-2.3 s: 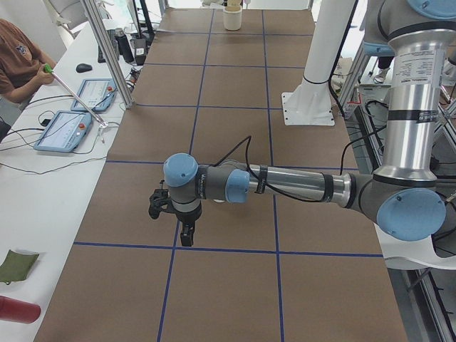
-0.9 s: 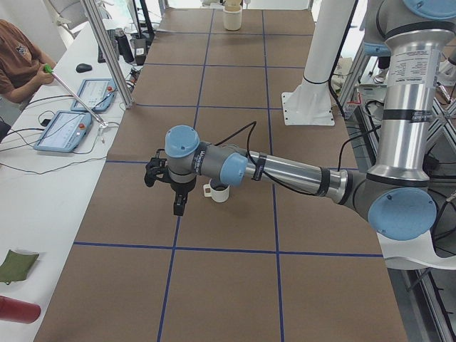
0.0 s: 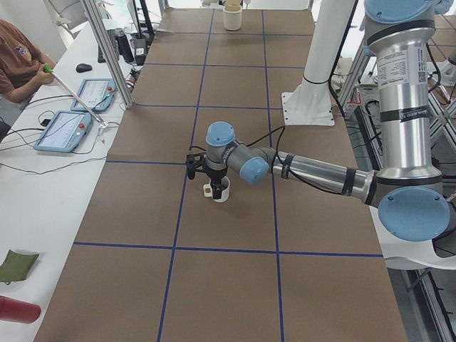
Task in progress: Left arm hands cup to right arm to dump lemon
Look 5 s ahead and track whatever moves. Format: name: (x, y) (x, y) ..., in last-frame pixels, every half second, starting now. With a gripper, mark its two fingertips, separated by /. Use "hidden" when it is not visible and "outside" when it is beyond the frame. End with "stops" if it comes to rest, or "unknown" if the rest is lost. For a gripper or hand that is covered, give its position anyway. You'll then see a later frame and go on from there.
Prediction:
white mug: (219, 191) (219, 191) (219, 191) (214, 183) (207, 172) (200, 162) (192, 142) (184, 120) (176, 99) (182, 90) (188, 83)
robot's left gripper: (214, 197)/(212, 177) (220, 197)/(218, 179) (221, 201)/(219, 183) (219, 201)/(217, 187) (220, 193)/(220, 192) (206, 171)/(206, 170) (186, 137)/(186, 136) (177, 118)/(176, 117) (179, 98)/(178, 97) (182, 89)/(182, 89) (188, 80)/(188, 80)
robot's right gripper: (220, 7)/(218, 1) (221, 7)/(218, 2) (221, 7)/(218, 2) (220, 7)/(218, 2) (220, 7)/(217, 2) (210, 4)/outside (200, 17)/(195, 11) (195, 39)/(189, 31) (201, 56)/(192, 48) (209, 67)/(199, 58) (210, 72)/(200, 63)

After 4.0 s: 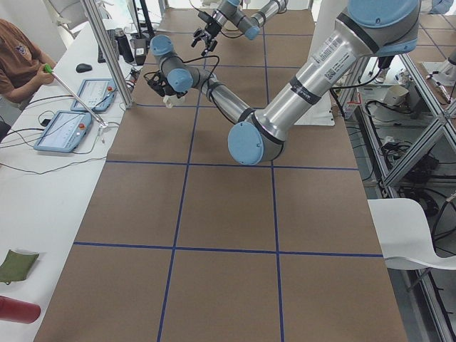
white mug: (175, 98) (182, 90) (189, 82) (195, 75) (198, 74) (201, 72) (202, 71) (203, 70) (203, 69) (202, 54) (200, 31)
robot's left gripper: (179, 97)/(179, 96) (182, 89)/(182, 88) (189, 80)/(188, 79) (199, 74)/(199, 74) (204, 73)/(203, 72) (207, 70)/(206, 70) (207, 70)/(207, 69) (210, 69)/(207, 66) (211, 72)/(201, 60) (196, 75)/(186, 62) (190, 79)/(179, 66)
robot's right gripper: (202, 57)/(193, 48) (210, 67)/(199, 59) (210, 72)/(200, 63) (210, 73)/(200, 63) (210, 73)/(200, 64) (209, 74)/(200, 64) (210, 74)/(200, 65) (209, 75)/(201, 67) (209, 74)/(202, 66) (208, 64)/(201, 56) (204, 42)/(199, 33)

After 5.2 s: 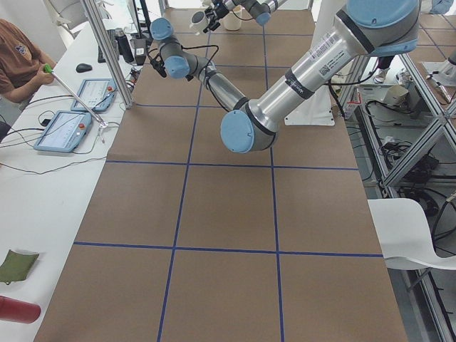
white mug: (199, 22) (204, 12) (209, 2) (214, 2) (219, 2) (224, 2) (226, 2) (227, 2) stops
robot's left gripper: (189, 80)/(178, 67) (186, 83)/(175, 70) (186, 83)/(175, 70) (186, 82)/(175, 69) (184, 82)/(173, 68) (183, 81)/(171, 68) (182, 80)/(170, 67) (182, 78)/(170, 64) (182, 75)/(170, 61) (182, 72)/(170, 58) (182, 71)/(170, 56)
robot's right gripper: (204, 33)/(200, 24) (210, 14)/(208, 6) (221, 9)/(221, 5) (228, 6)/(228, 6) (228, 4)/(229, 7) (226, 1)/(228, 9) outside/(227, 7) outside/(227, 3) outside/(230, 3) outside/(230, 2) outside

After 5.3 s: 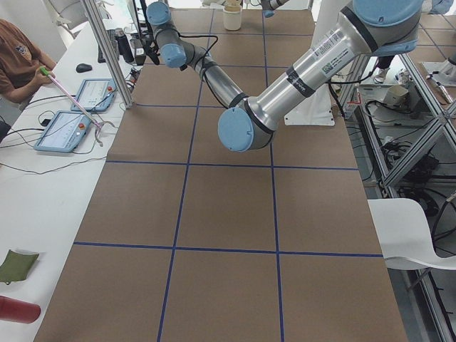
robot's left gripper: (182, 69)/(171, 55) (182, 69)/(171, 55) (182, 70)/(170, 55) (181, 69)/(170, 54) (181, 69)/(170, 54) (182, 69)/(171, 54) (182, 69)/(171, 55) (182, 70)/(171, 55) (183, 70)/(172, 56) (180, 73)/(170, 58) (179, 79)/(170, 63)
robot's right gripper: outside outside outside outside outside outside outside outside/(233, 0) outside/(232, 1) outside outside

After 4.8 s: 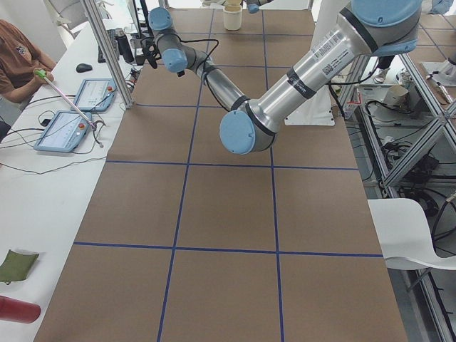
robot's left gripper: (180, 75)/(170, 60) (178, 80)/(169, 65) (177, 86)/(169, 70) (177, 90)/(169, 74) (182, 90)/(175, 75) (188, 86)/(181, 71) (196, 77)/(190, 61) (194, 73)/(189, 57) (193, 70)/(188, 55) (193, 69)/(189, 55) (198, 69)/(195, 56)
robot's right gripper: outside outside (177, 11)/(177, 4) (175, 31)/(175, 21) (181, 47)/(181, 35) (188, 57)/(188, 44) (191, 62)/(190, 48) (194, 64)/(193, 51) stops

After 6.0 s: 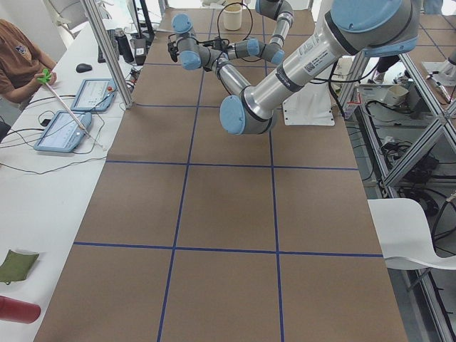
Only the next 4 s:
white mug: hidden hidden hidden hidden hidden (144, 74) (136, 96) (149, 128) (172, 166)
robot's left gripper: (198, 66)/(197, 61) (197, 66)/(196, 62) (197, 64)/(196, 63) (192, 62)/(192, 62) (177, 59)/(177, 58) (152, 76)/(151, 76) (134, 103)/(134, 102) (140, 137)/(140, 136) (171, 171)/(171, 171)
robot's right gripper: (197, 67)/(196, 53) (197, 67)/(196, 53) (197, 67)/(196, 52) (198, 68)/(196, 52) (198, 68)/(197, 52) (192, 61)/(189, 47) (184, 50)/(181, 41) (191, 42)/(190, 36) (197, 28)/(198, 24)

